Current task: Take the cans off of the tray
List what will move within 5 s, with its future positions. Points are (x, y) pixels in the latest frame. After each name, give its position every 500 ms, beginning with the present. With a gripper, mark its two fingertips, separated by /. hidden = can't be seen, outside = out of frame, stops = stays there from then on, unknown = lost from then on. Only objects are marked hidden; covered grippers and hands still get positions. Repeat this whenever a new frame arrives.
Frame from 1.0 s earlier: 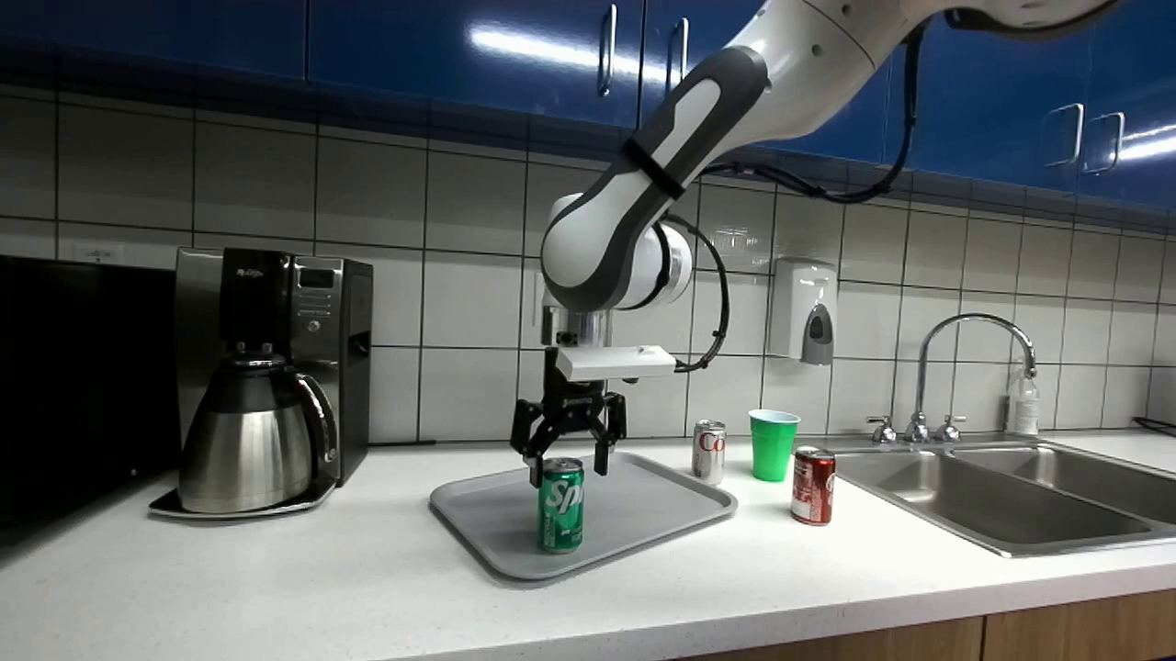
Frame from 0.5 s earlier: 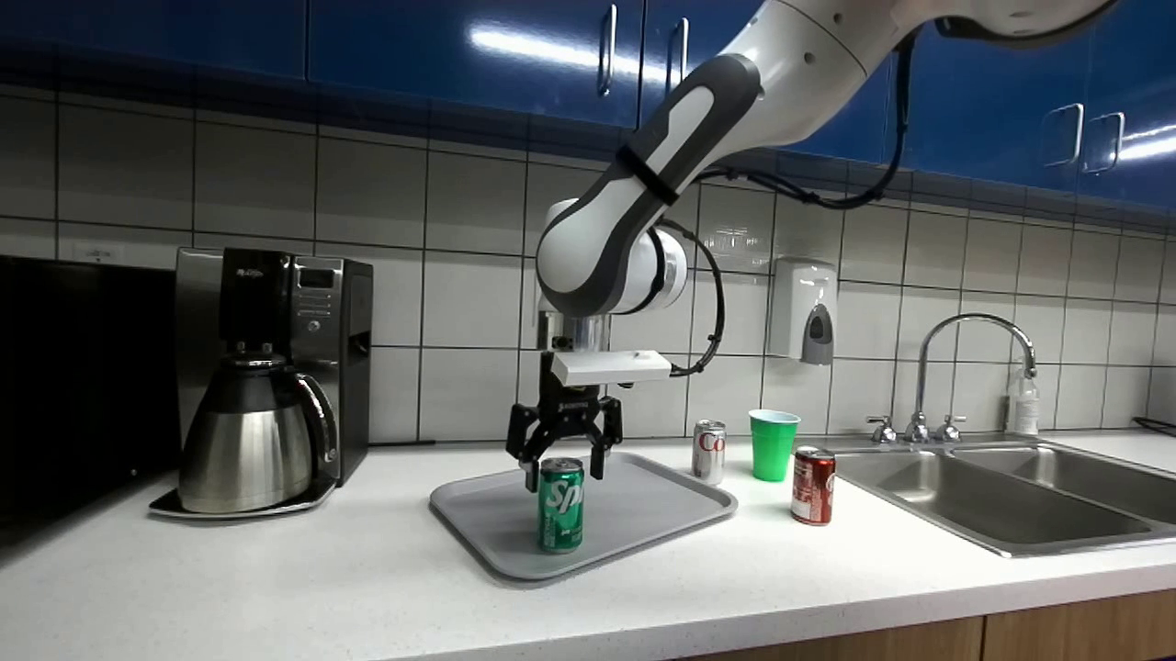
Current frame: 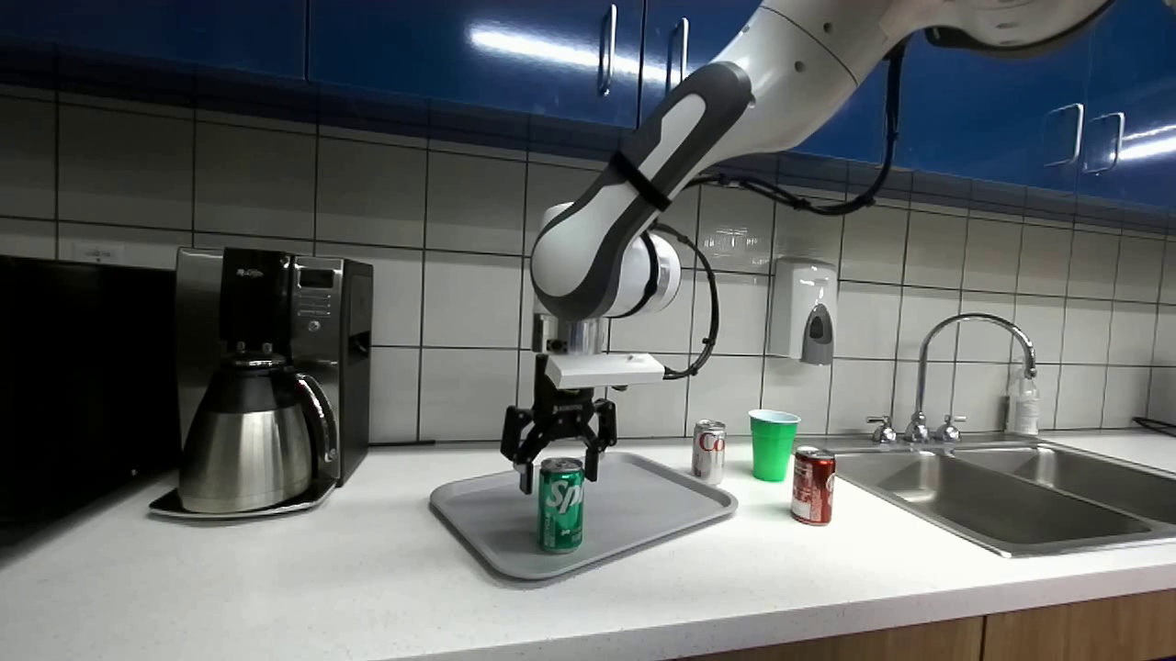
green Sprite can: (560, 505) (559, 505) (559, 496) (570, 488) (594, 487) (619, 485) (649, 489) (682, 497) (706, 505) (713, 513) (718, 522)
gripper: (587, 478)/(530, 491) (577, 487)/(539, 496) (577, 482)/(538, 490) (584, 464)/(546, 471) (608, 461)/(569, 468) (634, 464)/(594, 470) (668, 473)/(627, 479) (702, 480)/(660, 485) (727, 488)/(684, 493) (734, 496)/(691, 499) (739, 505)/(694, 506)

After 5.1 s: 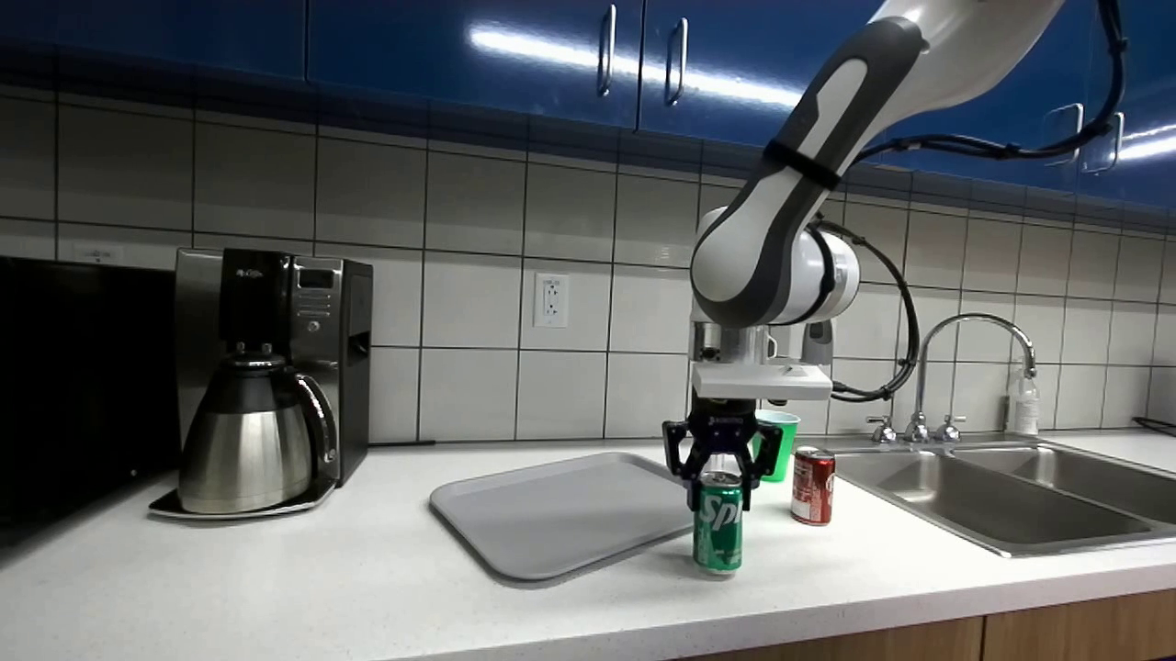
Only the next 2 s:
gripper: (740, 506)/(695, 507) (753, 488)/(686, 489) (752, 454)/(686, 453) (758, 423)/(691, 420) (767, 407)/(699, 404)

